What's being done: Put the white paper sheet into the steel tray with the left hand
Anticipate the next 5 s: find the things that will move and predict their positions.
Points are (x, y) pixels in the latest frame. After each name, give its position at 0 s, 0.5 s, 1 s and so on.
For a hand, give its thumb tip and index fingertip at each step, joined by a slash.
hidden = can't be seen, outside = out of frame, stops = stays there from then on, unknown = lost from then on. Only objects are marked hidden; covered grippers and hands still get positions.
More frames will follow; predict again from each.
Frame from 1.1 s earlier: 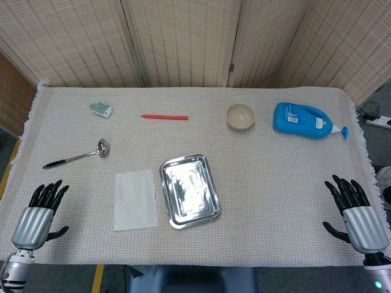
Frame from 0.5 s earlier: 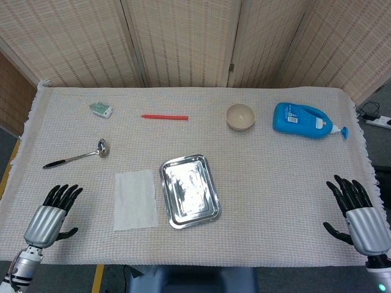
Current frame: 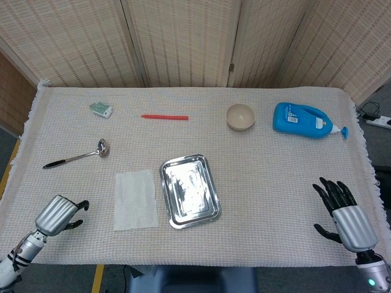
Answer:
white paper sheet: (135, 200) (135, 200) (135, 200) (135, 200) (135, 200) (137, 200) (142, 199) (142, 197) (139, 192) (148, 188) (167, 187)
left robot hand: (82, 221)/(86, 209) (94, 219)/(100, 208) (109, 218)/(114, 209) (113, 217)/(117, 207) (114, 216)/(117, 206) (118, 217)/(123, 208) (125, 216)/(131, 206) (127, 213)/(132, 205) (123, 205)/(128, 197) (132, 198)/(136, 194) (153, 197)/(158, 193)
right robot hand: (315, 225)/(313, 185) (312, 225)/(310, 185) (313, 224)/(313, 184) (313, 224)/(313, 183) (314, 225)/(314, 184) (316, 223)/(318, 182) (318, 222)/(320, 182) (319, 223)/(321, 182) (317, 225)/(319, 184) (319, 227)/(322, 185) (324, 227)/(329, 186)

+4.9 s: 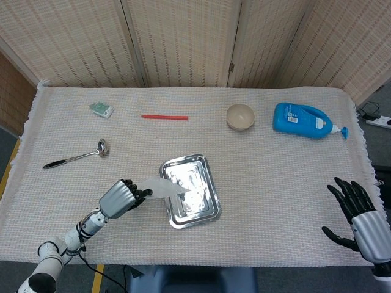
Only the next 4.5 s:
white paper sheet: (160, 188) (185, 184) (191, 194) (193, 194) (193, 191) stops
left robot hand: (146, 198)/(151, 194) (172, 194)/(177, 190) (182, 206)/(188, 202) (183, 209)/(197, 198) (178, 205)/(197, 188) (173, 200)/(191, 184) (172, 195)/(189, 177) (172, 199)/(191, 182) (167, 200)/(182, 187) (95, 203)/(101, 176)
right robot hand: (323, 228)/(327, 186) (327, 226)/(334, 184) (334, 227)/(345, 184) (337, 227)/(349, 183) (336, 226)/(348, 183) (334, 226)/(345, 183) (335, 226)/(346, 183) (333, 228)/(343, 185) (331, 229)/(340, 186) (325, 227)/(331, 184)

